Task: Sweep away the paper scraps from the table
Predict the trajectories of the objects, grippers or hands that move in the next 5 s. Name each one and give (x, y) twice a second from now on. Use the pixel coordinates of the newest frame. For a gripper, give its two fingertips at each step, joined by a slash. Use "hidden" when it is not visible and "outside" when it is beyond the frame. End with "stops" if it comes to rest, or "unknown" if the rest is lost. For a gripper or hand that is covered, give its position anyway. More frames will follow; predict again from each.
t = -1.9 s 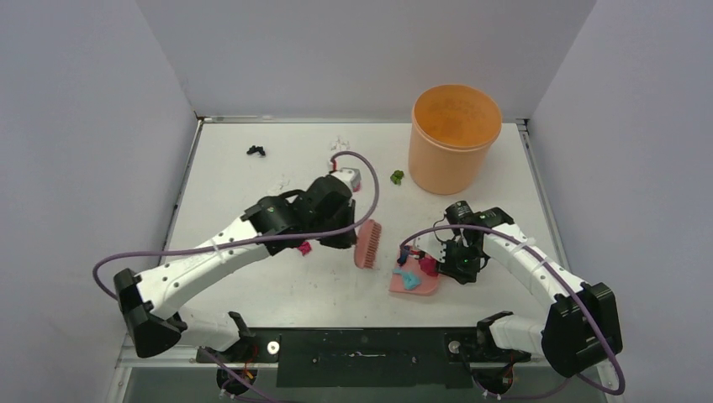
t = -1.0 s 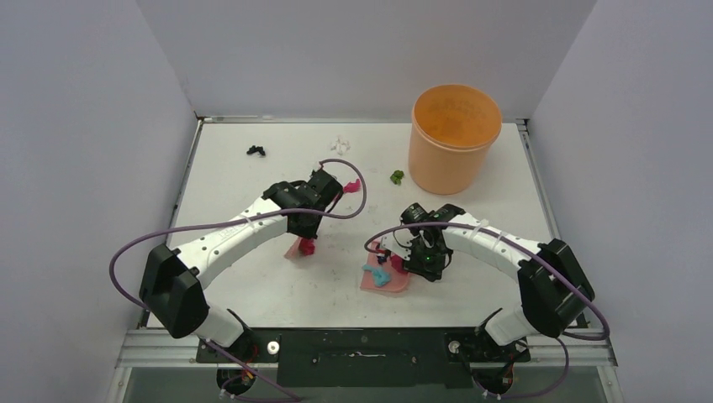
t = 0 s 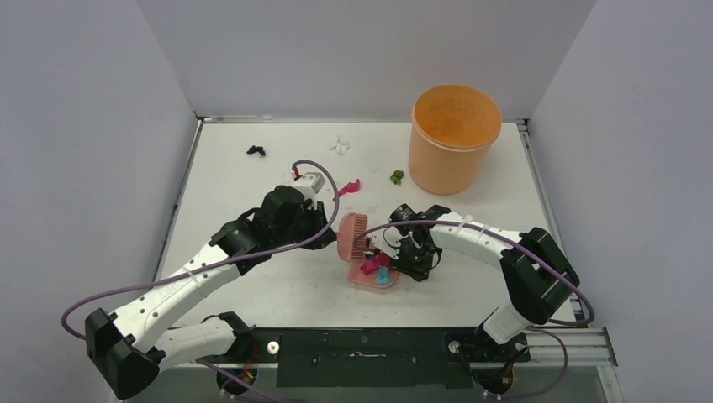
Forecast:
pink hand brush: (349, 236) (312, 234) (296, 232) (301, 234) (306, 237) (311, 240) (312, 242) (304, 235) hidden (225, 230) (250, 238)
pink dustpan: (375, 271) (379, 263) (375, 214) (395, 145) (436, 103) (471, 77) (492, 77) (498, 57) (439, 105) (404, 209) (403, 248)
wide magenta paper scrap: hidden hidden hidden (214, 260) (214, 260) (214, 260) (214, 260) hidden hidden (223, 259) (239, 260)
crumpled magenta paper scrap: (369, 266) (375, 265) (372, 219) (392, 148) (431, 111) (449, 96) (433, 120) hidden hidden hidden hidden
crumpled magenta paper scrap: (383, 260) (390, 260) (390, 214) (410, 146) (444, 110) (465, 87) hidden hidden hidden hidden hidden
light blue paper scrap: (382, 275) (389, 274) (384, 229) (400, 161) (437, 125) (461, 101) hidden hidden hidden hidden hidden
dark blue paper scrap: (371, 253) (372, 244) (372, 199) (391, 139) hidden hidden hidden hidden hidden hidden hidden
robot's left gripper: (333, 235)/(336, 235) (293, 237)/(296, 238) (279, 242)/(282, 243) (288, 245)/(291, 245) (293, 247)/(296, 248) (295, 249)/(298, 250) (296, 249)/(299, 250) (293, 247)/(296, 248) (257, 216)/(261, 216) (236, 218)/(239, 219) (243, 240)/(246, 241)
robot's right gripper: (417, 279)/(419, 270) (424, 276)/(425, 267) (419, 236)/(420, 227) (431, 173)/(436, 166) (465, 126)/(473, 120) (514, 114)/(522, 104) (531, 93)/(531, 81) (542, 85)/(544, 72) (487, 136)/(492, 125) (445, 239)/(446, 229) (453, 268)/(453, 258)

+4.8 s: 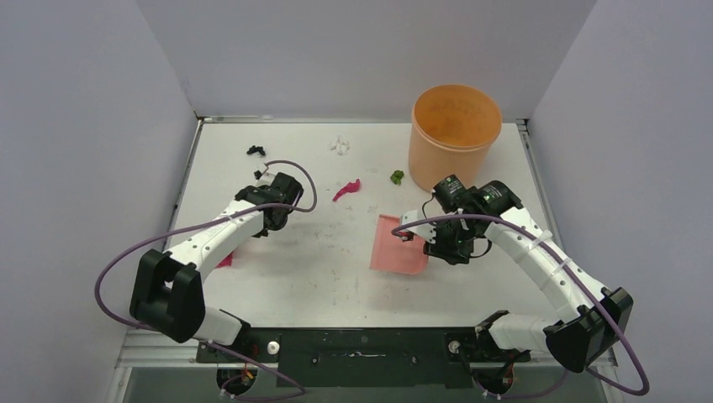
pink hand brush: (236, 236) (280, 243) (307, 224) (308, 218) (327, 257) (364, 231) (376, 163) (389, 161) (368, 190) (340, 168) (337, 140)
pink dustpan: (401, 245) (406, 255) (413, 266) (411, 279) (399, 284) (403, 277) (419, 263) (424, 257) (419, 256) (413, 252) (410, 249)
green paper scrap: (397, 177) (397, 177) (397, 177) (397, 177) (397, 177) (397, 177) (397, 177) (391, 179) hidden (350, 194) (350, 194)
wide magenta paper scrap: (223, 259) (273, 262) (316, 266) (335, 268) (353, 274) (391, 278) (412, 260) (418, 254) (414, 253) (409, 251) (407, 248)
robot's left gripper: (235, 230)/(238, 230) (271, 241)/(274, 242) (307, 227)/(310, 228) (294, 225)/(297, 225) (323, 257)/(326, 257) (353, 231)/(356, 231) (361, 158)/(364, 158) (384, 160)/(387, 159) (350, 190)/(352, 189) (323, 176)/(326, 176) (329, 130)/(330, 129)
robot's right gripper: (451, 261)/(451, 251) (452, 267)/(452, 257) (460, 276)/(460, 267) (454, 285)/(454, 275) (438, 287)/(438, 277) (449, 280)/(450, 271) (466, 285)/(468, 276) (467, 280)/(470, 272) (462, 281)/(466, 273) (455, 276)/(458, 268) (451, 274)/(455, 266)

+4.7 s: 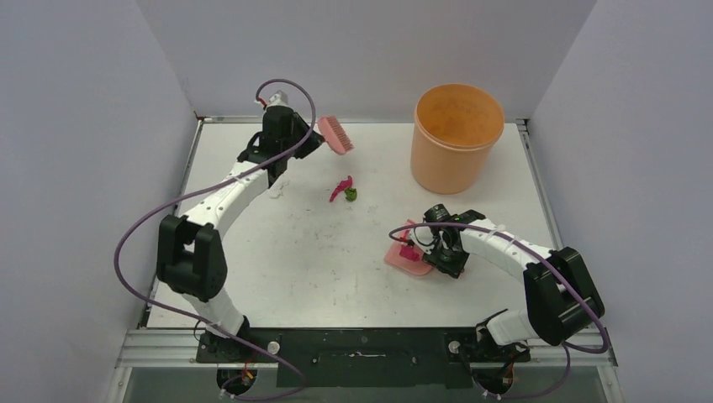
pink hand brush: (332, 136) (342, 143) (332, 184) (335, 209) (306, 170) (289, 212) (302, 221) (311, 217) (323, 215) (340, 217) (375, 227)
pink dustpan: (412, 249) (409, 248) (403, 245) (402, 249) (406, 246) (404, 239) (398, 235) (400, 235) (400, 234) (404, 237) (404, 239)
green paper scrap: (350, 194) (350, 194) (351, 202) (367, 218) (373, 220) (373, 220) (372, 221) (372, 222) (372, 222) (379, 220) (397, 224)
long magenta paper scrap: (341, 188) (341, 188) (327, 202) (325, 230) (325, 230) (325, 230) (325, 230) (328, 233) (337, 237) (356, 245) (369, 263)
wide magenta paper scrap: (409, 248) (405, 247) (399, 245) (399, 250) (401, 246) (398, 240) (391, 235) (391, 235) (391, 235) (397, 238) (409, 248)
crumpled white paper scrap: (340, 146) (340, 152) hidden hidden (319, 217) (319, 217) (319, 217) (326, 217) (338, 219) (361, 228) (397, 233)
robot's left gripper: (320, 140)/(322, 138) (332, 145)/(333, 143) (317, 191)/(317, 189) (316, 215)/(317, 213) (294, 168)/(297, 167) (287, 200)/(290, 200) (302, 208)/(305, 209) (309, 207)/(312, 208) (318, 209)/(320, 209) (331, 211)/(333, 212) (364, 220)/(367, 220)
robot's right gripper: (453, 275)/(457, 267) (449, 274)/(453, 266) (443, 269)/(447, 261) (444, 271)/(447, 262) (451, 258)/(452, 249) (447, 250)/(448, 241) (441, 254)/(445, 240) (446, 261)/(450, 243) (441, 252)/(443, 243) (448, 252)/(450, 244) (448, 254)/(449, 246)

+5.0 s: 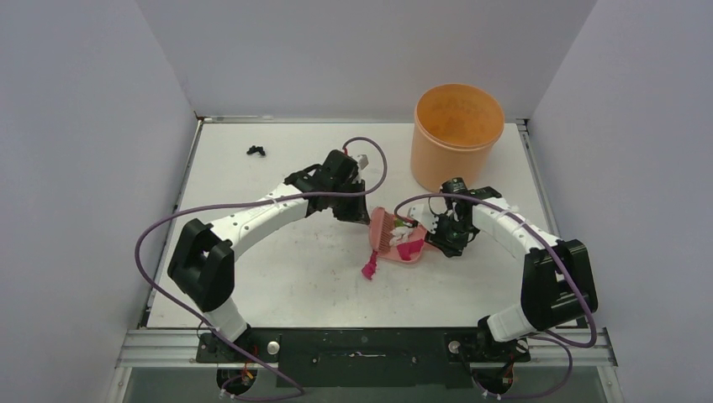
pink hand brush: (378, 228) (371, 218) (330, 241) (370, 251) (375, 240) (359, 232) (315, 237) (300, 241) stops
pink dustpan: (404, 239) (410, 247) (417, 259) (404, 270) (399, 265) (397, 257) (397, 257) (394, 247) (387, 222) (389, 182) (412, 126)
green paper scrap: (399, 224) (401, 228) (407, 241) (395, 251) (399, 247) (398, 240) (398, 239) (397, 230) (391, 205) (396, 167) (426, 113)
long magenta paper scrap: (370, 264) (367, 263) (367, 263) (383, 265) (389, 258) (377, 252) (377, 252) (375, 241) (368, 215) (370, 173) (394, 113)
wide magenta paper scrap: (410, 248) (414, 255) (420, 267) (407, 277) (407, 272) (403, 266) (403, 266) (401, 256) (394, 233) (394, 196) (414, 142)
crumpled white paper scrap: (400, 234) (398, 245) (402, 259) (398, 266) (402, 260) (397, 255) (397, 255) (394, 246) (388, 221) (391, 182) (414, 127)
robot's left gripper: (366, 221)/(369, 221) (358, 214)/(360, 214) (323, 237)/(326, 237) (358, 246)/(361, 246) (364, 234)/(367, 235) (350, 227)/(353, 228) (306, 230)/(309, 230) (290, 246)/(293, 246) stops
robot's right gripper: (447, 254)/(449, 246) (456, 260)/(457, 251) (464, 272)/(465, 262) (451, 280)/(452, 271) (445, 277)/(447, 268) (442, 272)/(444, 263) (441, 272)/(443, 263) (440, 269)/(443, 261) (433, 247)/(436, 238) (429, 212)/(433, 204) (447, 169)/(454, 161)

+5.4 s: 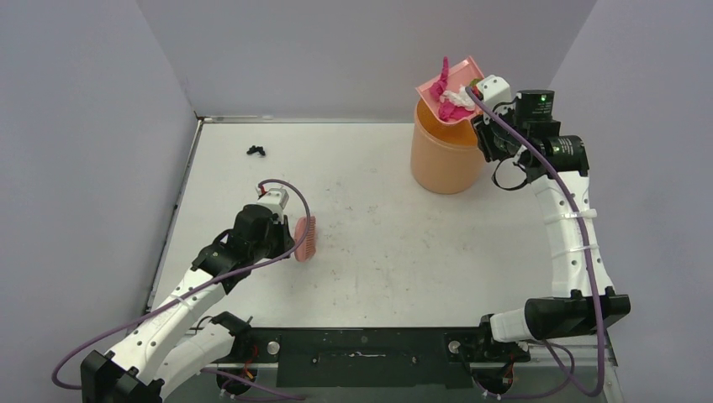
pink hand brush: (303, 238) (303, 238) (302, 236) (293, 226) (284, 215) (270, 178) (257, 148) (255, 151) (258, 181) (273, 220) (267, 197)
pink dustpan: (453, 93) (498, 78) (497, 80) (466, 92) (435, 104) (393, 181) (373, 237) (366, 240) (365, 238) (369, 234) (374, 232)
black paper scrap: (256, 150) (256, 150) (256, 150) (256, 150) (256, 150) (256, 150) hidden (260, 157) hidden hidden (280, 226)
green paper scrap: (476, 85) (513, 69) hidden hidden hidden hidden hidden hidden hidden hidden hidden
long magenta paper scrap: (440, 80) (472, 80) hidden hidden hidden hidden hidden hidden hidden hidden hidden
wide magenta paper scrap: (452, 111) (479, 98) hidden hidden hidden hidden hidden hidden hidden hidden hidden
twisted white paper scrap: (276, 188) (276, 188) (276, 188) (276, 188) (276, 188) hidden (276, 188) (276, 188) (277, 190) (293, 232) (298, 235)
robot's left gripper: (291, 241)/(293, 242) (290, 241)/(293, 241) (291, 241)/(294, 242) (291, 241)/(294, 242) (284, 237)/(287, 237) (259, 176)/(261, 175) (250, 147)/(251, 144) (244, 152)/(244, 149) (248, 189)/(249, 186) (261, 232)/(262, 230) (254, 201)/(257, 200)
robot's right gripper: (481, 144)/(491, 138) (522, 125)/(531, 117) (527, 119)/(532, 108) (527, 114)/(530, 102) (517, 106)/(525, 95) (439, 229)/(442, 219) (413, 256)/(415, 247) (406, 260)/(408, 252) (408, 260)/(410, 252) (411, 257)/(414, 249) (416, 255)/(419, 246)

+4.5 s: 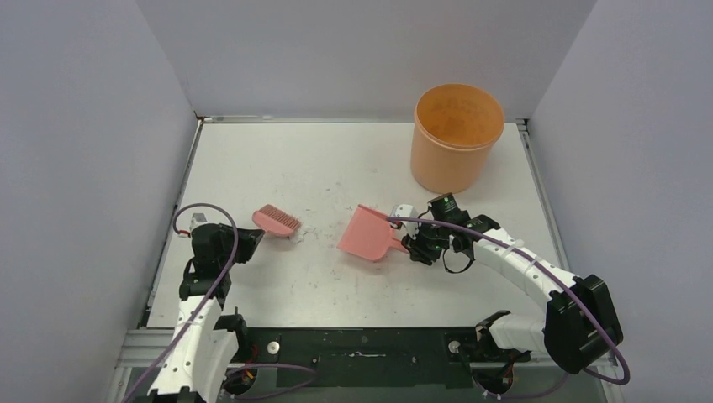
pink hand brush: (274, 223) (266, 195) (251, 209) (271, 221) (319, 224) (347, 226) (316, 222) (310, 233) stops
pink dustpan: (369, 234) (374, 232) (386, 247) (380, 251) (361, 257) (362, 258) (370, 253) (375, 235) (379, 213) (395, 158) (470, 93)
black paper scrap: hidden (280, 226) (280, 226) (283, 227) (323, 239) (356, 260) (365, 255) (370, 237) (374, 216) (391, 161) (471, 96)
twisted white paper scrap: (294, 235) (299, 235) (299, 235) (300, 235) (329, 249) (364, 270) (374, 265) (377, 250) (380, 228) (395, 174) (465, 111)
robot's left gripper: (262, 234)/(262, 231) (253, 199)/(256, 198) (249, 198)/(252, 198) (273, 208)/(276, 209) (314, 218)/(316, 219) (335, 220)/(337, 221) (303, 225)/(306, 226) (297, 236)/(300, 237) stops
robot's right gripper: (411, 257)/(414, 249) (416, 254)/(420, 246) (430, 260)/(433, 251) (426, 264)/(428, 256) (407, 269)/(409, 261) (408, 272)/(410, 264) (415, 269)/(417, 261) (419, 260)/(422, 251) (424, 242)/(427, 233) (432, 195)/(437, 187) (489, 146)/(498, 142)

